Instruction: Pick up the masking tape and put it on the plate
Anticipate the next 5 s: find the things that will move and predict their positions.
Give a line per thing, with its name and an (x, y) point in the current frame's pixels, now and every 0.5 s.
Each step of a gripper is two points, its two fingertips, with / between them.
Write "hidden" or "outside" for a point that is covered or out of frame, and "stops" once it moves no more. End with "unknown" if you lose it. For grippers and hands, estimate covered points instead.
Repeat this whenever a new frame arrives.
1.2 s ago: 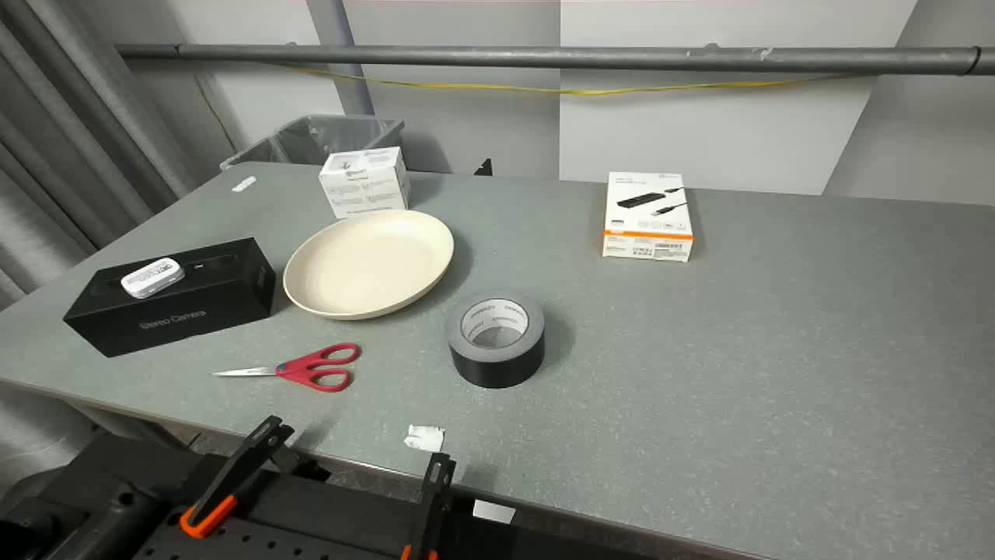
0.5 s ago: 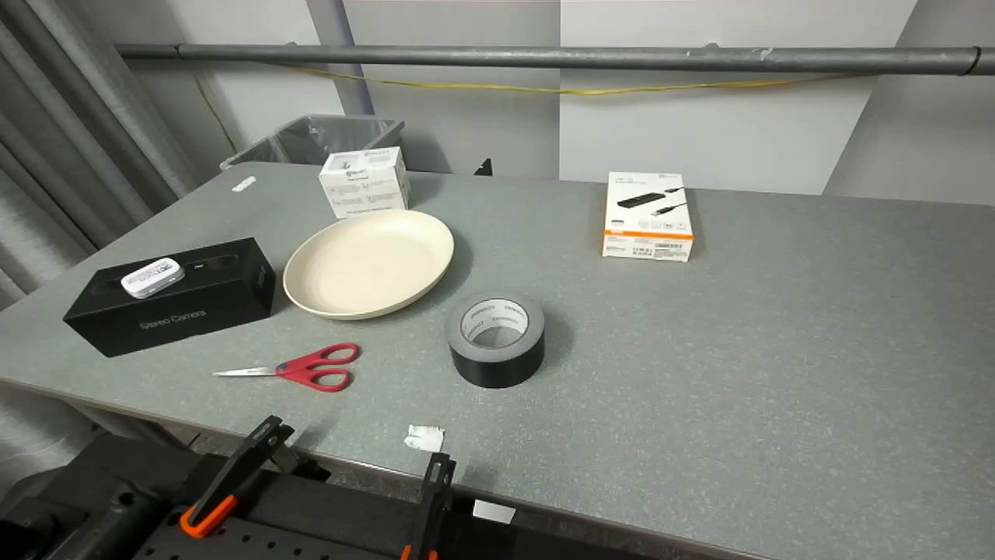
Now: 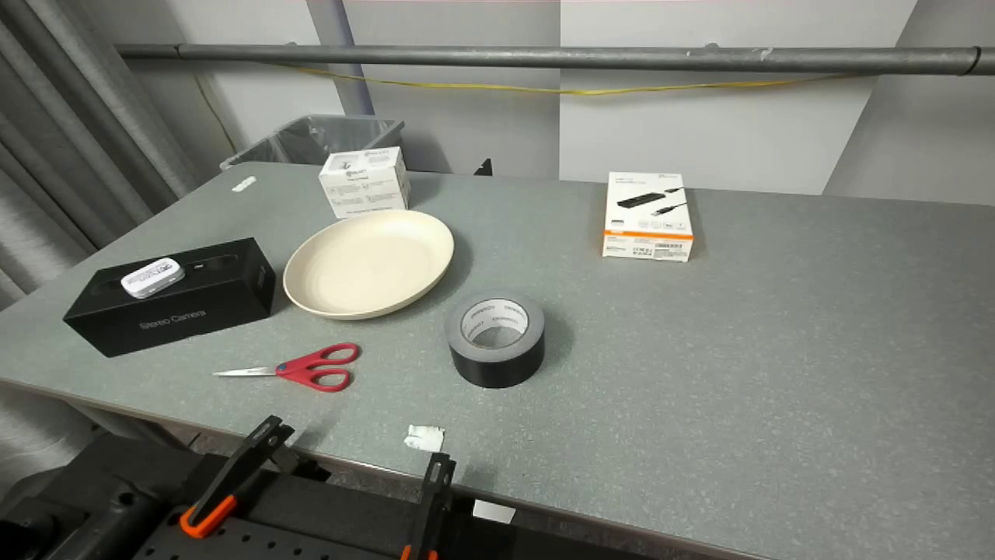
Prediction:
gripper: outside outside outside outside outside (424, 82)/(309, 52) (486, 202)/(397, 178) (488, 217)/(401, 193) (486, 274)/(411, 251) (487, 315)/(426, 295) (484, 332)/(441, 315)

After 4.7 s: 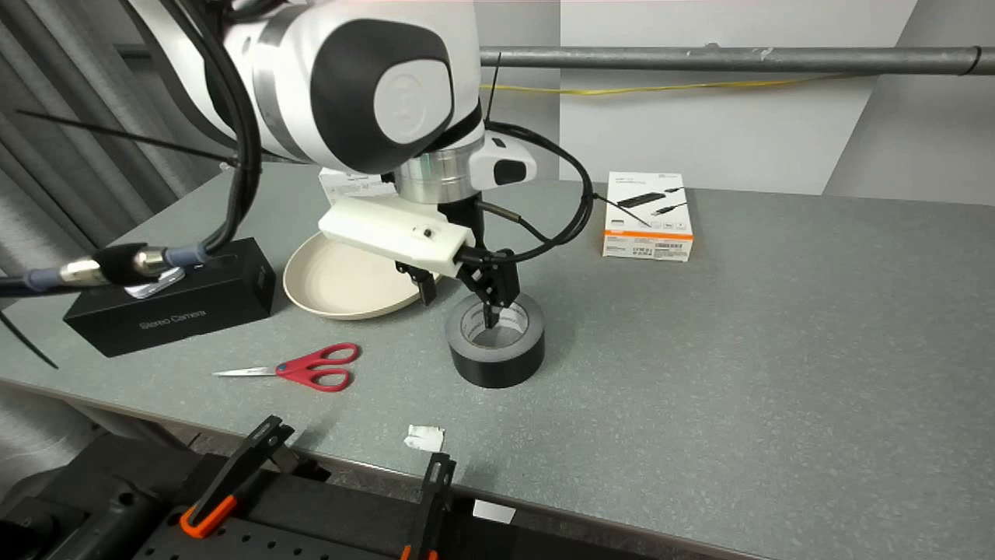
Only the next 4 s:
roll of dark gray tape: (496, 339) (492, 326) (488, 313) (445, 282) (404, 261) (391, 256) (381, 244) stops
gripper: (488, 323)/(430, 302) (480, 329)/(448, 316) (473, 314)/(458, 308) (426, 271)/(409, 266) (369, 252)/(351, 249) (367, 247)/(349, 245) (356, 230)/(340, 228) (359, 241)/(339, 240) (369, 222)/(319, 218)

